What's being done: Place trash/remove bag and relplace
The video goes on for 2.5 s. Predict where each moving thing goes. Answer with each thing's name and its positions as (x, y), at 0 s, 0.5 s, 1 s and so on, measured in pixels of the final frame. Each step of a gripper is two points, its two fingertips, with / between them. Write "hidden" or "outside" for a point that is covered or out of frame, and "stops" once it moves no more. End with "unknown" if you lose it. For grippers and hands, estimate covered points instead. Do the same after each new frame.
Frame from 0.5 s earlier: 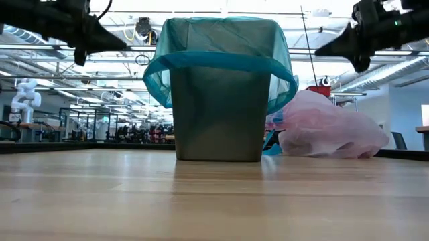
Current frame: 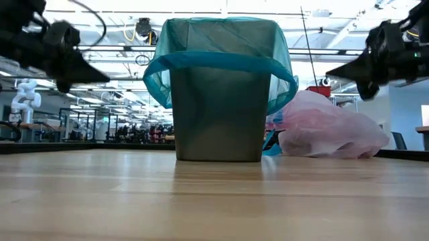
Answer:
robot's left gripper: (108, 78)/(108, 78) (106, 91)/(106, 91) stops
robot's right gripper: (325, 68)/(325, 68) (324, 94)/(324, 94) (323, 87)/(323, 87) stops

